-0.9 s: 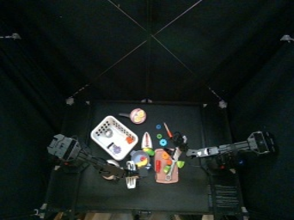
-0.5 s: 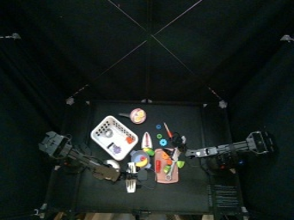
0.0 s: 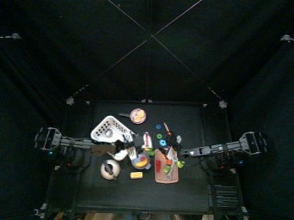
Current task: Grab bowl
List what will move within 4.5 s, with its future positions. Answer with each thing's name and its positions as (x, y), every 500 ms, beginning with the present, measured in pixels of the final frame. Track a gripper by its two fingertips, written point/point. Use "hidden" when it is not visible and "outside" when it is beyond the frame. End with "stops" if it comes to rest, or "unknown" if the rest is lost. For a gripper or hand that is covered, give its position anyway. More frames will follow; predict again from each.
left gripper: (132, 142)/(136, 154) (129, 126)/(134, 137) (127, 136)/(128, 147) (125, 141)/(125, 152) stops
right gripper: (159, 149)/(165, 139) (155, 150)/(161, 141) (154, 152)/(160, 145) (151, 154)/(159, 150) (145, 161)/(153, 157) (144, 161)/(153, 157) (145, 160)/(153, 156) (145, 160)/(153, 157) (147, 160)/(151, 157) (147, 159)/(149, 158)

